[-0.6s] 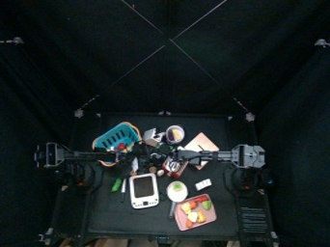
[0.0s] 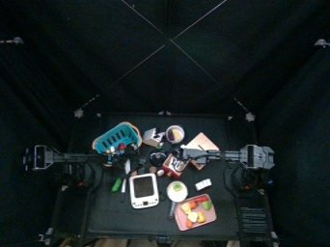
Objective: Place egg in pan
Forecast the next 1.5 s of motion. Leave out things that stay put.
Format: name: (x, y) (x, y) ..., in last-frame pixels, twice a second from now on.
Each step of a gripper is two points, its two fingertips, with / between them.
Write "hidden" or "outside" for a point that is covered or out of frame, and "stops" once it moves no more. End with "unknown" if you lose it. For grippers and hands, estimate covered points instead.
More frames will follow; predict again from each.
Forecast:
robot's right gripper: (170, 167)/(174, 160) (171, 190)/(173, 181) (171, 195)/(173, 186) (171, 196)/(174, 185)

